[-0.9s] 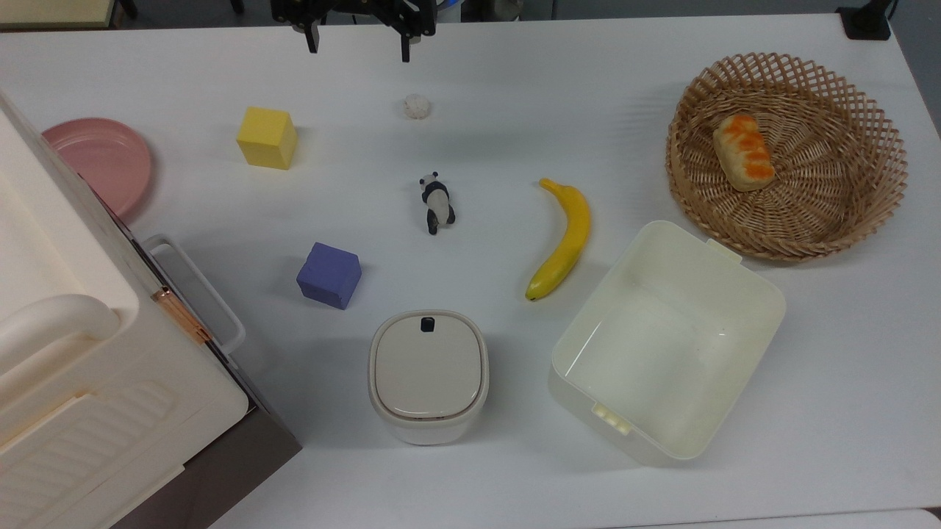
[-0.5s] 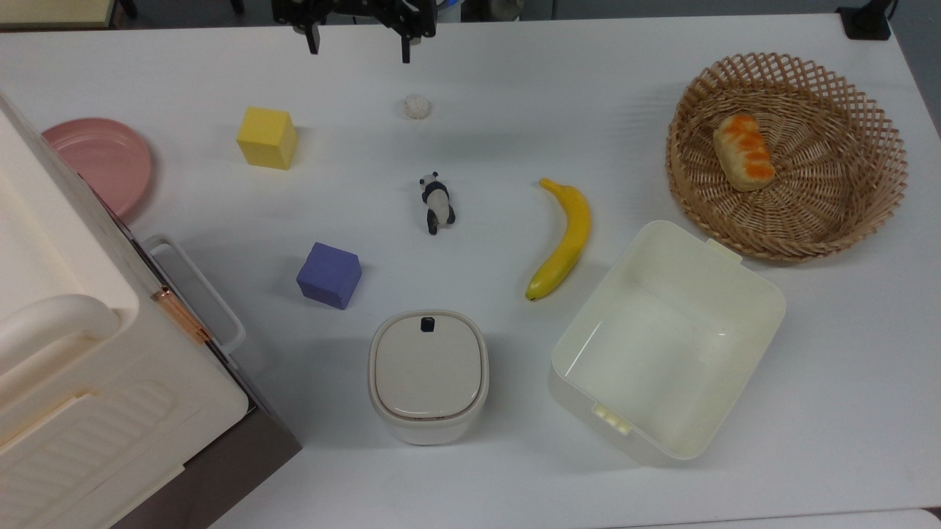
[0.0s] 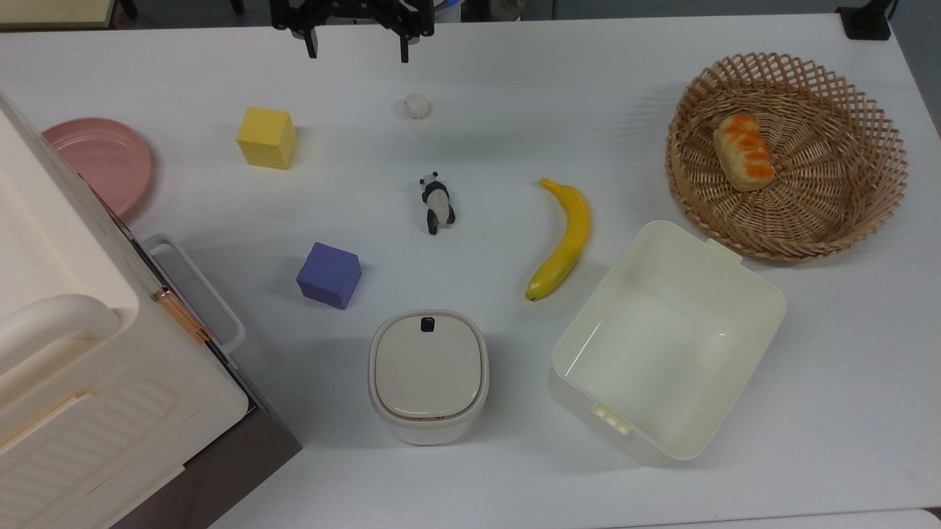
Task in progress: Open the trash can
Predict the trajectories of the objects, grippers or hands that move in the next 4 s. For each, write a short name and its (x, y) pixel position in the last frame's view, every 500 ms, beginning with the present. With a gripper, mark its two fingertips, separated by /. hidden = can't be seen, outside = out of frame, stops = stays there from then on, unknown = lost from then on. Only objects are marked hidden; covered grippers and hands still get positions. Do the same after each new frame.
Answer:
gripper: (320, 55)/(402, 59) (326, 59)/(408, 62) (329, 61)/(408, 64) (364, 71)/(383, 71) (372, 125)/(373, 125) (393, 253)/(395, 253) (434, 331)/(437, 331) (420, 340)/(422, 340) (427, 336)/(429, 336)

